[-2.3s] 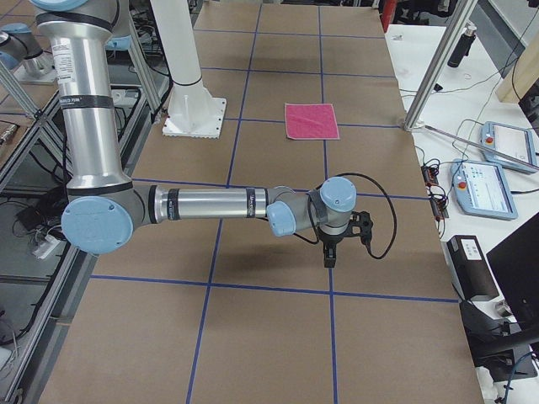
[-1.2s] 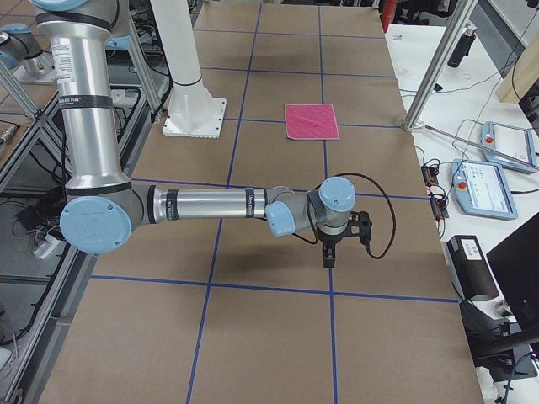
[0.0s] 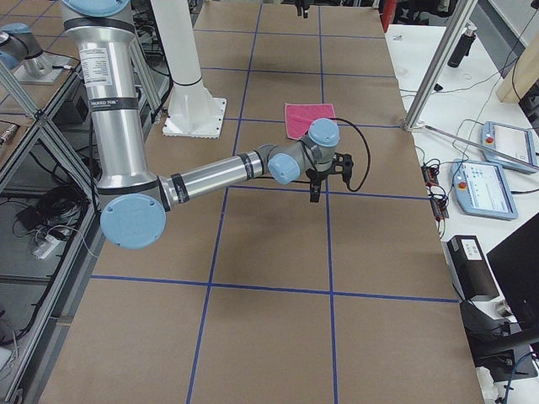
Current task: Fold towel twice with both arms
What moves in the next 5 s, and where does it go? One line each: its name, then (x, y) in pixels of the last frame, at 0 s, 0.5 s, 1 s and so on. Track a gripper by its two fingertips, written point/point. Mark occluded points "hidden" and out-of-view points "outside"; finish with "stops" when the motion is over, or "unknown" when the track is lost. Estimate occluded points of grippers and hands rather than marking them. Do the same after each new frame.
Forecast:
robot's left gripper: (299, 18)/(305, 20) (298, 41)/(306, 43) (291, 59)/(301, 63) (282, 79)/(292, 84) (284, 83)/(293, 88) stops
robot's right gripper: (314, 177)/(313, 199) (308, 143)/(303, 161) (295, 124)/(288, 140) (293, 121)/(283, 136) (295, 121)/(285, 134) (295, 125)/(283, 138) (293, 128)/(283, 140) (292, 132)/(283, 141) (291, 133)/(284, 141) (291, 134)/(285, 140) (288, 136)/(288, 136)

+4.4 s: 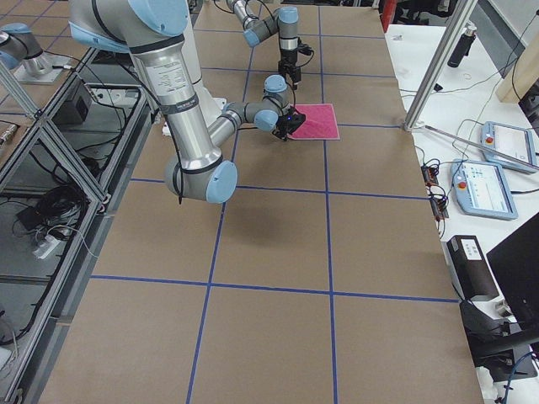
robot's left gripper: (285, 85)/(295, 90) (285, 85)/(295, 90) (285, 85)/(295, 91) (285, 87)/(295, 92) (282, 92)/(292, 98) (280, 96)/(290, 102) (279, 99)/(287, 105) stops
robot's right gripper: (291, 134)/(285, 140) (288, 137)/(288, 137) (287, 133)/(287, 133) (284, 132)/(284, 132) (279, 131)/(279, 131) stops

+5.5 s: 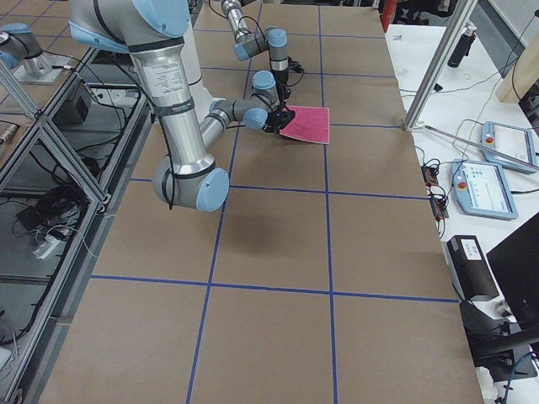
robot's left gripper: (282, 104)/(284, 106) (283, 105)/(283, 105) (283, 104)/(283, 104) (282, 101)/(282, 101) (283, 99)/(283, 99) (293, 97)/(293, 97) (302, 101)/(302, 101) (310, 103)/(310, 103) (314, 104)/(314, 104) (317, 105)/(317, 105) (319, 104)/(319, 104)
robot's right gripper: (278, 132)/(278, 132) (278, 133)/(278, 133) (277, 132)/(277, 132) (275, 131)/(275, 131) (277, 129)/(277, 129) (290, 129)/(290, 129) (297, 132)/(297, 132) (304, 136)/(304, 136) (311, 134)/(311, 134) (315, 135)/(315, 135) (317, 135)/(317, 135)

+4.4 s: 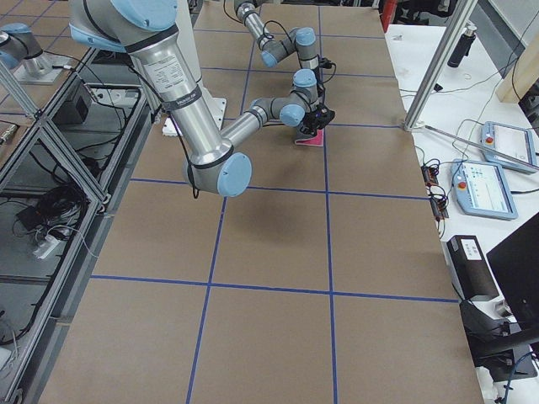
robot's left gripper: (317, 105)/(317, 105) (318, 104)/(318, 104) (320, 103)/(320, 103) (320, 103)/(320, 103) (320, 104)/(323, 105) (319, 98)/(332, 101) (321, 94)/(335, 96) stops
robot's right gripper: (315, 135)/(315, 135) (316, 135)/(316, 135) (318, 136)/(318, 136) (318, 136)/(318, 136) (319, 136)/(319, 136) (326, 129)/(318, 137) (317, 128)/(302, 139) (305, 133)/(291, 141) (304, 137)/(295, 142) (301, 140)/(300, 141) (296, 135)/(296, 135)

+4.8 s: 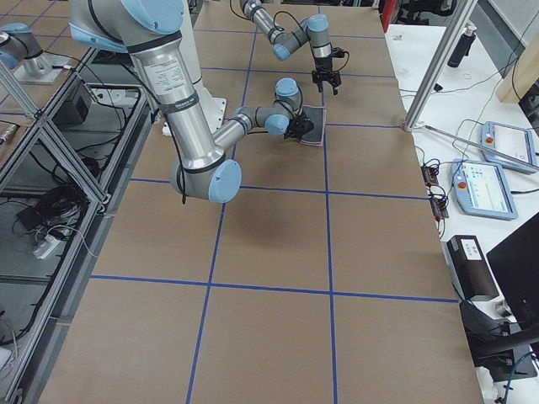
pink and grey towel: (311, 125) (301, 124) (291, 122) (283, 121) stops
robot's left gripper: (322, 92)/(335, 95) (322, 91)/(335, 94) (321, 91)/(335, 94) (321, 92)/(335, 94) (308, 91)/(321, 92) (278, 97)/(290, 98) (254, 105)/(264, 107) (253, 110)/(261, 111) (254, 115)/(262, 116) stops
robot's right gripper: (300, 138)/(300, 139) (282, 128)/(281, 128) (265, 119)/(264, 119) (262, 114)/(261, 115) (281, 110)/(267, 119) (302, 118)/(287, 131) (310, 126)/(295, 139) (312, 128)/(297, 140) (312, 131)/(297, 143) (312, 134)/(297, 146) (312, 137)/(298, 149)

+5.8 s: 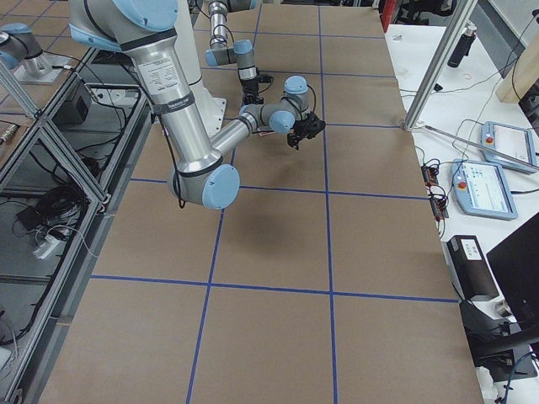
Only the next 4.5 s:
pink and grey towel: (281, 122) (281, 122) (283, 121) (287, 119) (292, 118) (297, 117) (300, 117) (303, 116) (306, 117) (308, 117)
robot's left gripper: (255, 119)/(260, 120) (257, 119)/(258, 119) (264, 113)/(264, 113) (281, 105)/(281, 105) (294, 105)/(294, 105) (305, 105)/(306, 105) (313, 103)/(313, 103) (316, 102)/(317, 102) (323, 105)/(324, 105) (330, 109)/(331, 109)

